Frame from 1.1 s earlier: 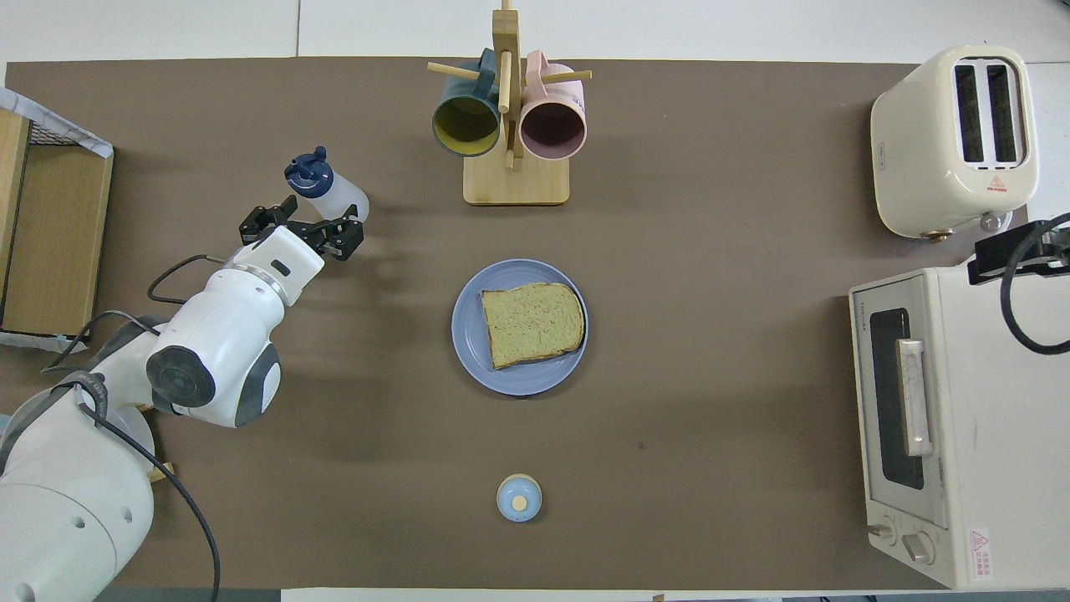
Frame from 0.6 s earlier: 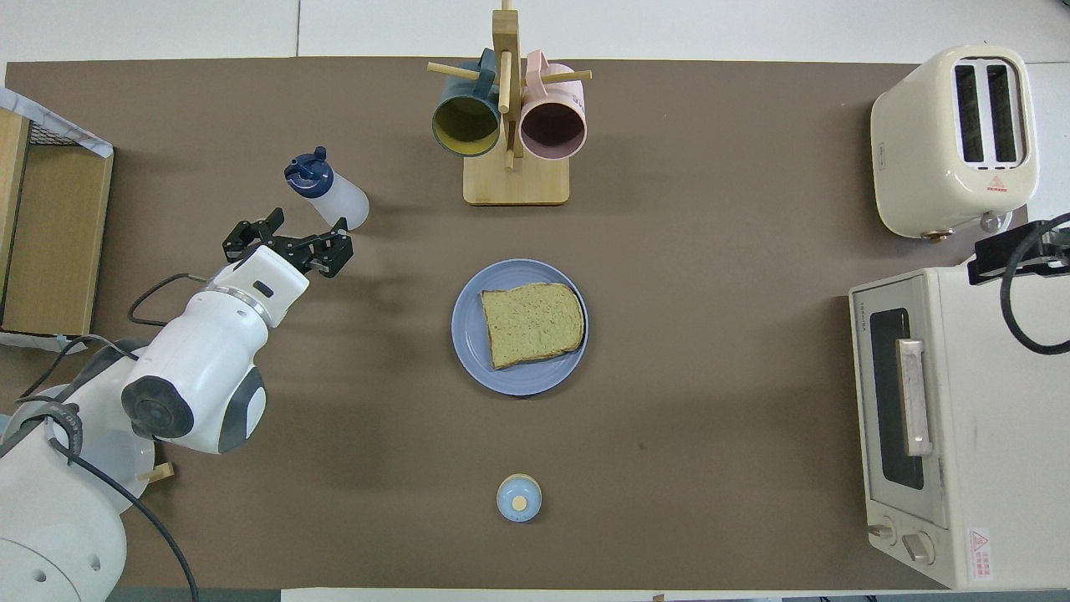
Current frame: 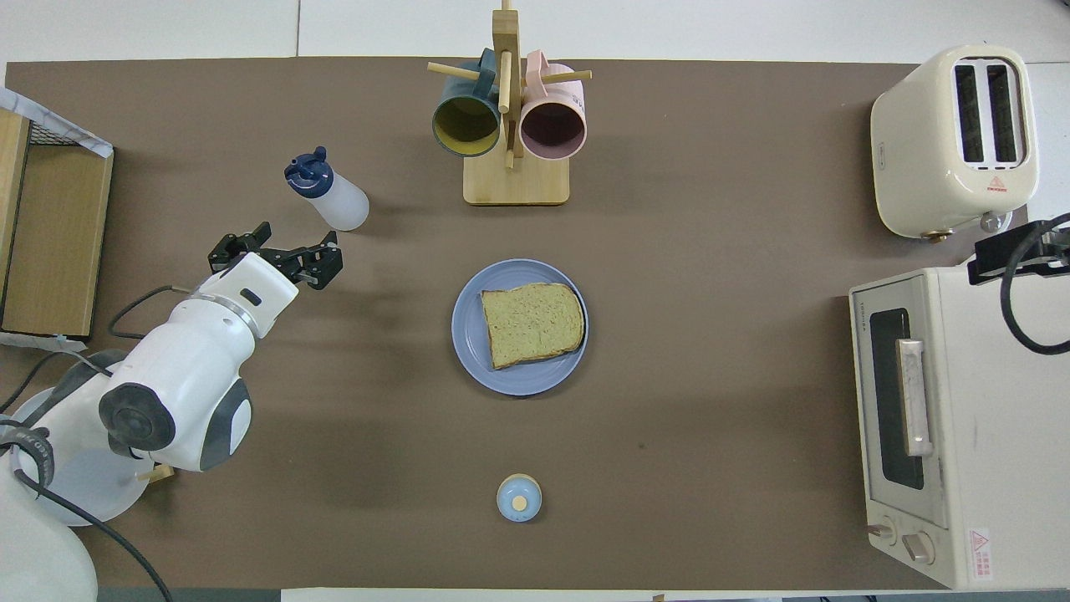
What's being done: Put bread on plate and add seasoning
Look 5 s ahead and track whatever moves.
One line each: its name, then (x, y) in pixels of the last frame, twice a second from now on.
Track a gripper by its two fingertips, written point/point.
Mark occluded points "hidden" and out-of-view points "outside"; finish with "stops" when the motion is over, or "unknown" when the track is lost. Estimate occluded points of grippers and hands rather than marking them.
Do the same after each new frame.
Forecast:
robot's left gripper: (328, 233)/(267, 226) (318, 238)/(255, 231) (303, 224)/(237, 216) (291, 223)/(223, 216) (265, 222)/(196, 212) (223, 216)/(148, 208) (161, 244)/(72, 235) (109, 283)/(9, 274) (122, 288)/(27, 280) (137, 280)/(40, 275) (134, 278)/(39, 277)

